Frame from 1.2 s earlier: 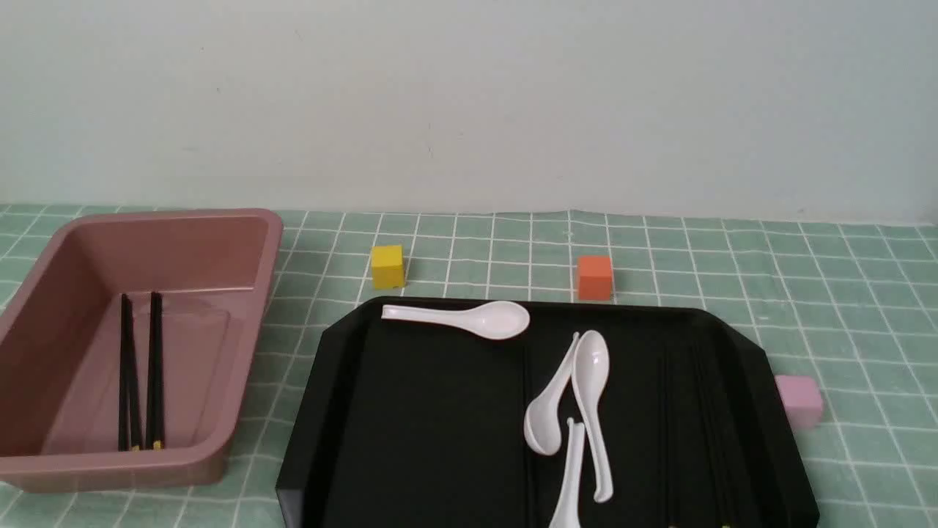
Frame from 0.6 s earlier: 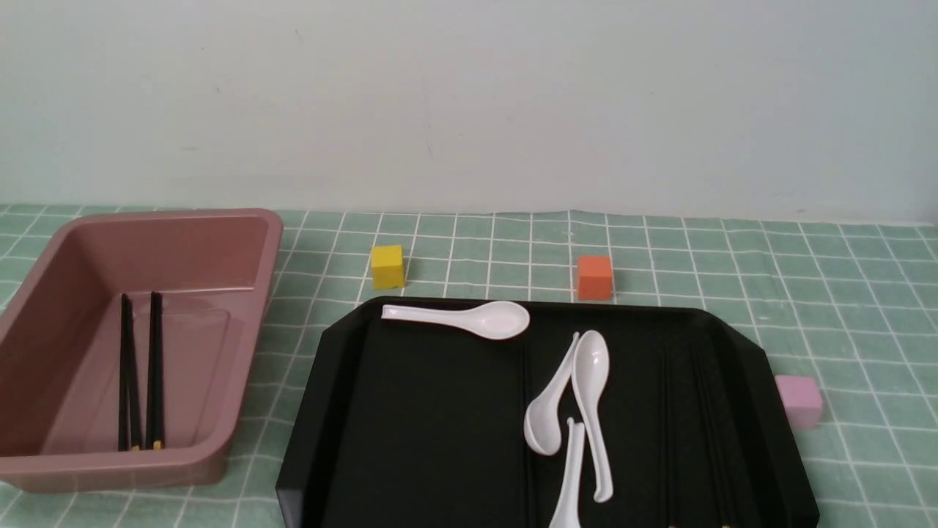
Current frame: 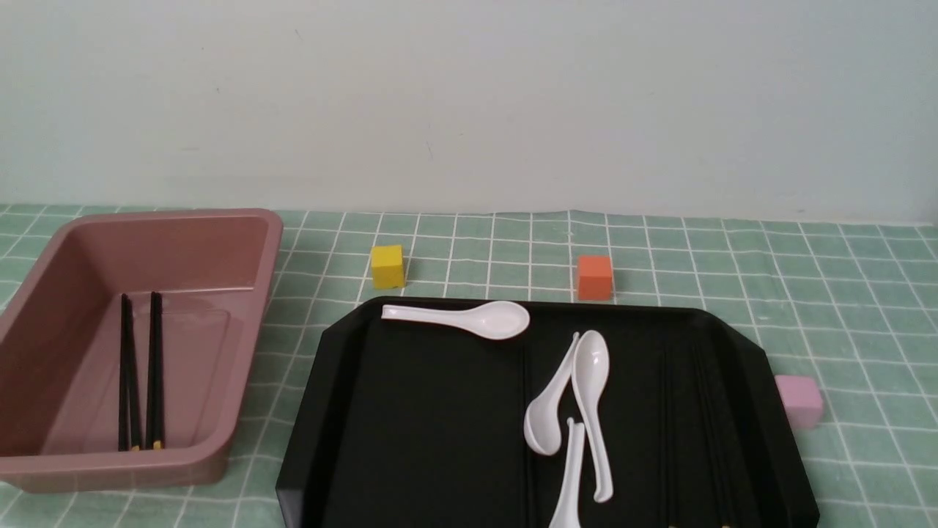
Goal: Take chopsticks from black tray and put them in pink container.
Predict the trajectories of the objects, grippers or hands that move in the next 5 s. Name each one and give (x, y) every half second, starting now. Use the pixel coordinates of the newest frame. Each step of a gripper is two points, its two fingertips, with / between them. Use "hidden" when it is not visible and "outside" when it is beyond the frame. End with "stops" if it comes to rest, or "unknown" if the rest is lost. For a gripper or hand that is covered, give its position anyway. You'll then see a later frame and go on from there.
black chopstick with gold tip: (526, 439) (526, 439) (526, 439) (526, 439) (526, 439) (526, 439) (500, 431) (427, 375) (205, 304) (115, 351) (114, 373)
black chopstick with gold tip: (532, 439) (532, 439) (532, 439) (532, 439) (532, 439) (532, 439) (506, 431) (435, 375) (212, 302) (148, 345) (186, 363)
white soup spoon: (550, 403) (550, 403) (550, 403) (550, 403) hidden hidden hidden (584, 382) (587, 385) stops
white soup spoon: (592, 402) (592, 402) (592, 402) (592, 402) (592, 402) (592, 402) (608, 405) (629, 409) stops
robot's left gripper: outside outside/(79, 521) outside (437, 515)/(437, 515) (509, 481)/(543, 485) (509, 472)/(556, 476) (529, 490)/(545, 491) (450, 414)/(464, 415) (152, 314)/(170, 310) (125, 377)/(150, 369) (92, 340)/(92, 340)

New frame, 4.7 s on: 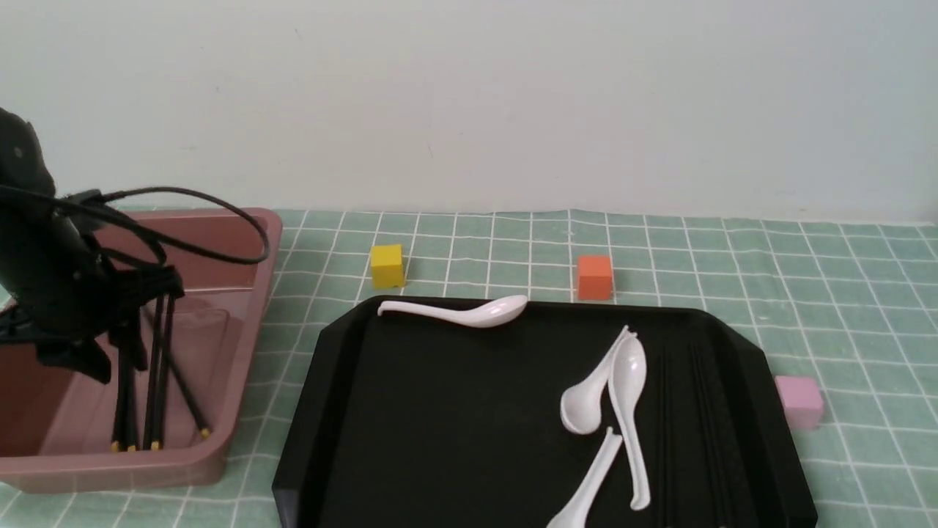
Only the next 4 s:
black chopstick with gold tip: (171, 365) (195, 362) stops
robot's left gripper: (115, 378)/(150, 367) (92, 402)/(92, 402) (32, 475)/(32, 475) (19, 489)/(19, 489) outside outside outside stops

